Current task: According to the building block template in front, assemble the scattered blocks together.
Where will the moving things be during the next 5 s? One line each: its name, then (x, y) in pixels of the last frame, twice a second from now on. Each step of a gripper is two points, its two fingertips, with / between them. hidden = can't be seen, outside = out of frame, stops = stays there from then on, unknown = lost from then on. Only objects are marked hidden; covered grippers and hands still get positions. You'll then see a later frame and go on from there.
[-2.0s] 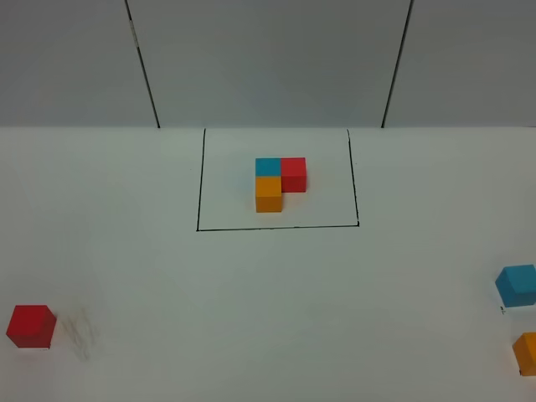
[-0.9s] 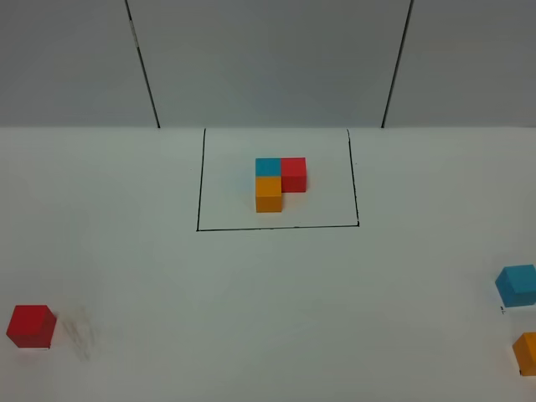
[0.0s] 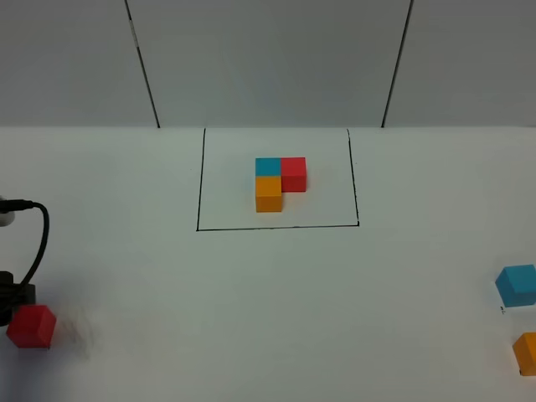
red block: (32, 327) (32, 327) (32, 327) (31, 325) (136, 254) (299, 249) (327, 301) stops
left gripper: (0, 337)/(23, 300) (0, 332)/(39, 298) (11, 338)/(47, 308) (21, 337)/(42, 314) (113, 295)/(142, 252) (294, 271)/(299, 239) (322, 318)/(326, 290) (326, 325)/(329, 285) (330, 332)/(332, 279) (329, 265)/(329, 216) (72, 57)/(89, 26)

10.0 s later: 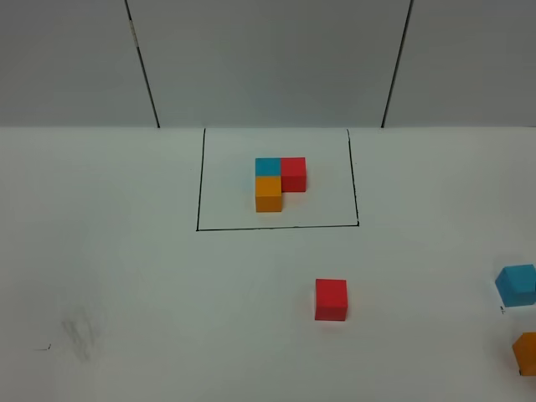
blue block: (518, 286) (518, 286) (518, 286) (518, 286) (517, 282) (513, 262) (417, 229) (293, 230) (278, 264) (287, 289) (283, 289)
right gripper: outside (519, 265)/(534, 262) (499, 261)/(534, 257) (493, 281)/(534, 277) (488, 287)/(534, 282) (493, 271)/(526, 257) (412, 244)/(425, 221) (297, 251)/(297, 221) (280, 283)/(281, 254) (287, 307)/(289, 279) (283, 308)/(284, 279)

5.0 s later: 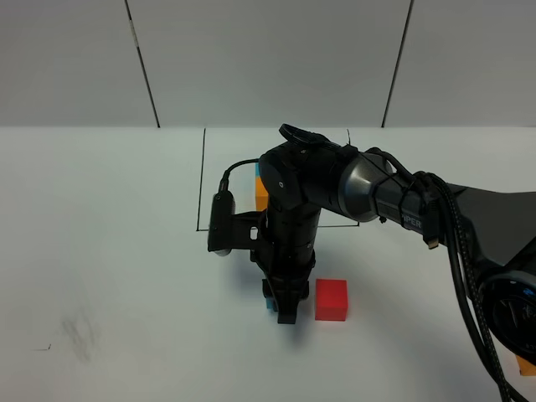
blue block: (282, 289) (281, 292) (284, 298) (298, 301) (308, 300) stops
right gripper: (282, 307)/(284, 279) (280, 311)/(283, 282) (283, 316)/(285, 288) (298, 319)/(300, 291) (310, 318)/(309, 290) (310, 322)/(309, 289) (308, 316)/(305, 273) (370, 297)/(392, 252) (447, 293)/(490, 261) (481, 321)/(513, 303) (515, 348)/(534, 345)

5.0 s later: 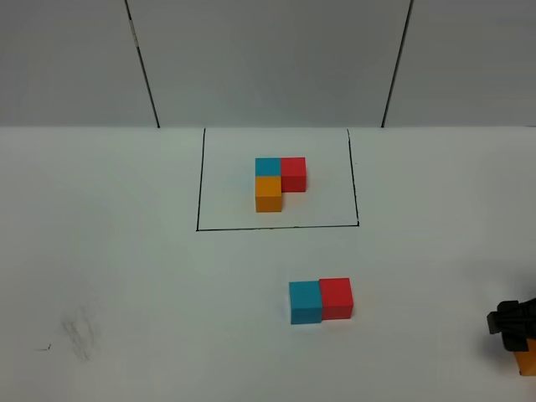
orange block: (532, 353) (532, 353) (530, 348) (502, 326) (422, 307) (358, 320) (312, 332) (304, 342) (316, 345) (312, 339) (308, 334)
right gripper: (515, 348)/(534, 345) (516, 361)/(534, 358) (516, 359)/(534, 356) (484, 336)/(515, 335) (401, 312)/(442, 317) (336, 320)/(380, 330) (291, 342)/(333, 343) (283, 352)/(326, 354) (295, 356)/(338, 356) (292, 351)/(334, 352) (288, 345)/(329, 344)

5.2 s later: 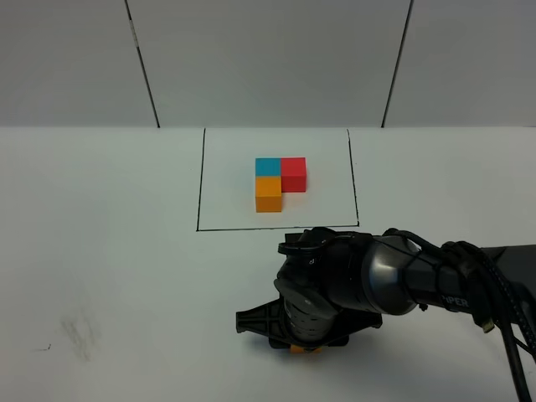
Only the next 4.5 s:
right gripper: (286, 343)/(327, 340) (294, 337)/(333, 336) (296, 338)/(334, 338) (294, 344)/(332, 344) (285, 351)/(339, 350) (275, 314)/(366, 299) outside outside outside outside

